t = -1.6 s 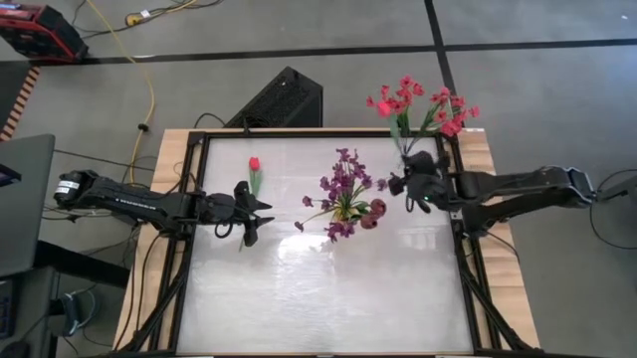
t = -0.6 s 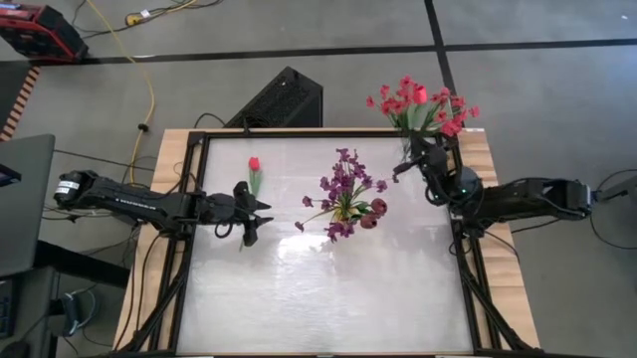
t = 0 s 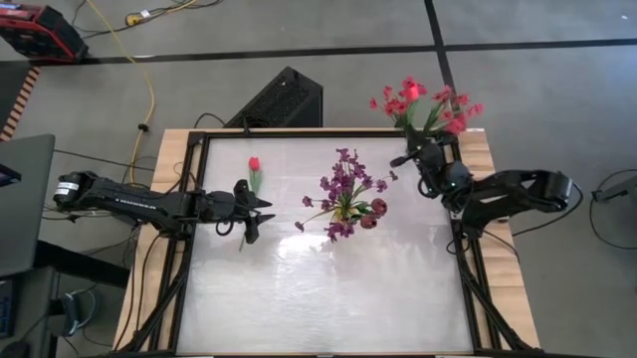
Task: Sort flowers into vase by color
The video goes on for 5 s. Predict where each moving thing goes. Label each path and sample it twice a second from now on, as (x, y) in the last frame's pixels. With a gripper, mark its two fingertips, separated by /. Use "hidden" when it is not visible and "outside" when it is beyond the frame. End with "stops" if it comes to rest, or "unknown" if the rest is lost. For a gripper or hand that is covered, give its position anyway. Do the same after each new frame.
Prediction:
red tulip: (410, 123) (412, 123) (413, 124) (415, 132) (421, 146) stops
red tulip: (252, 197) (252, 197) (252, 197) (252, 197) (252, 197) (252, 197) (252, 197) (257, 194) (267, 188) (294, 150) (335, 133)
robot's left gripper: (272, 205)/(275, 215) (272, 202)/(275, 212) (271, 200)/(274, 209) (271, 198)/(274, 207) (271, 199)/(274, 208) (259, 194)/(264, 201) (249, 201)/(256, 206) (250, 205)/(257, 209) (262, 200)/(262, 200) (292, 158)/(292, 158) (323, 134)/(323, 134)
robot's right gripper: (408, 124)/(408, 124) (407, 125)/(407, 125) (414, 128)/(415, 128) (411, 134)/(414, 132) (414, 140)/(427, 137) (411, 149)/(427, 145) (406, 156)/(423, 151) (397, 176)/(412, 169) (398, 218)/(408, 205) (401, 237)/(407, 220) (398, 176)/(406, 156)

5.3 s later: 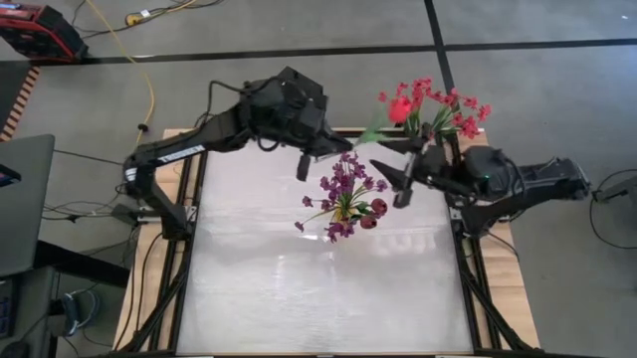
red tulip: (366, 135) (372, 132) (377, 129) (385, 124) (406, 115) (427, 106) (438, 99) (443, 93) (449, 87) (450, 89) (444, 101)
robot's left gripper: (349, 143)/(349, 143) (354, 144)/(354, 144) (353, 143)/(353, 143) (347, 124)/(347, 133) (320, 120)/(322, 134) (300, 122)/(303, 135) (268, 124)/(273, 137) (264, 124)/(270, 135) (265, 126)/(270, 138) (265, 127)/(270, 139) (267, 136)/(272, 148)
robot's right gripper: (374, 160)/(381, 141) (362, 153)/(365, 133) (354, 143)/(357, 129) (378, 122)/(378, 121) (428, 96)/(429, 96) (427, 98)/(428, 98) (421, 104)/(422, 104) (429, 94)/(430, 94) (436, 92)/(437, 92) (444, 88)/(444, 88) (433, 106)/(434, 105)

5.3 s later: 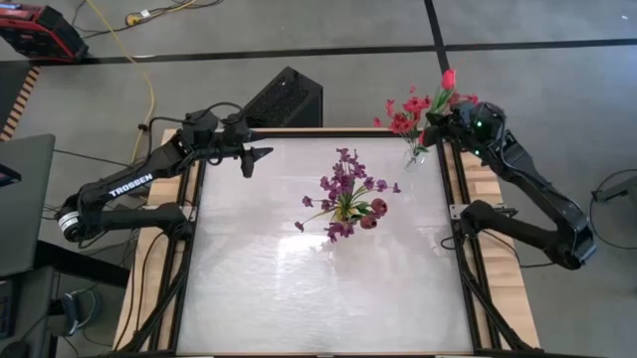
red tulip: (437, 110) (438, 119) (440, 116) (443, 114) (448, 112) (456, 110) (458, 120) (457, 134) (459, 132) (454, 128) (445, 127)
robot's right gripper: (426, 113)/(426, 113) (428, 122)/(429, 122) (428, 124)/(429, 124) (430, 119)/(430, 119) (434, 116)/(435, 116) (442, 117)/(443, 117) (456, 118)/(457, 117) (447, 143)/(448, 143) (446, 136)/(446, 136) (443, 132)/(444, 132) (433, 134)/(433, 134)

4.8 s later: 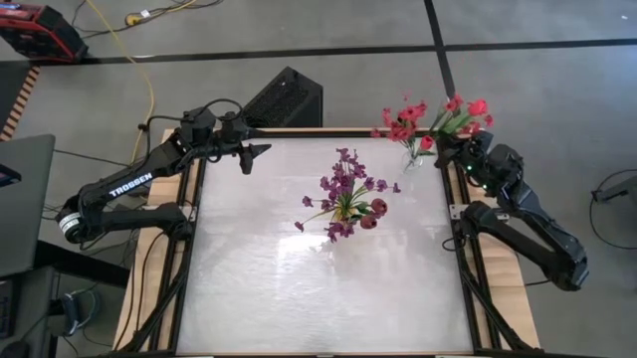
red tulip: (450, 125) (437, 129) (424, 132) (430, 136) (433, 141) (421, 153) (414, 159) stops
robot's left gripper: (265, 134)/(270, 145) (265, 134)/(270, 145) (265, 134)/(270, 146) (265, 134)/(270, 146) (265, 134)/(270, 146) (266, 149)/(270, 160) (258, 165)/(262, 176) (256, 168)/(260, 178) (255, 169)/(259, 180) (251, 175)/(255, 186) (250, 178)/(254, 188)
robot's right gripper: (438, 132)/(439, 131) (428, 133)/(429, 133) (417, 136)/(417, 136) (415, 139)/(422, 137) (427, 148)/(438, 141) (418, 188)/(422, 179) (396, 213)/(397, 202) (401, 201)/(401, 188) (397, 227)/(395, 214) (389, 221)/(390, 217) (391, 203)/(391, 202)

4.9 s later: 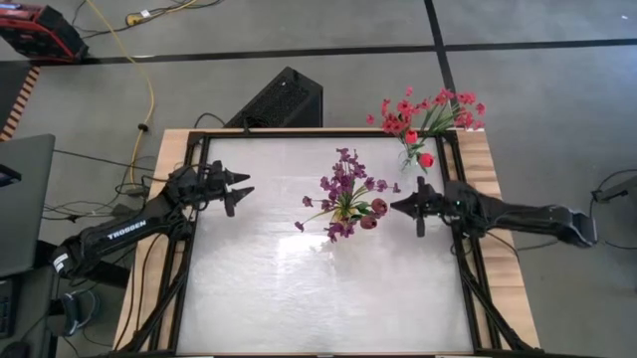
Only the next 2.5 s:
robot's right gripper: (390, 207)/(390, 207) (393, 192)/(394, 190) stops

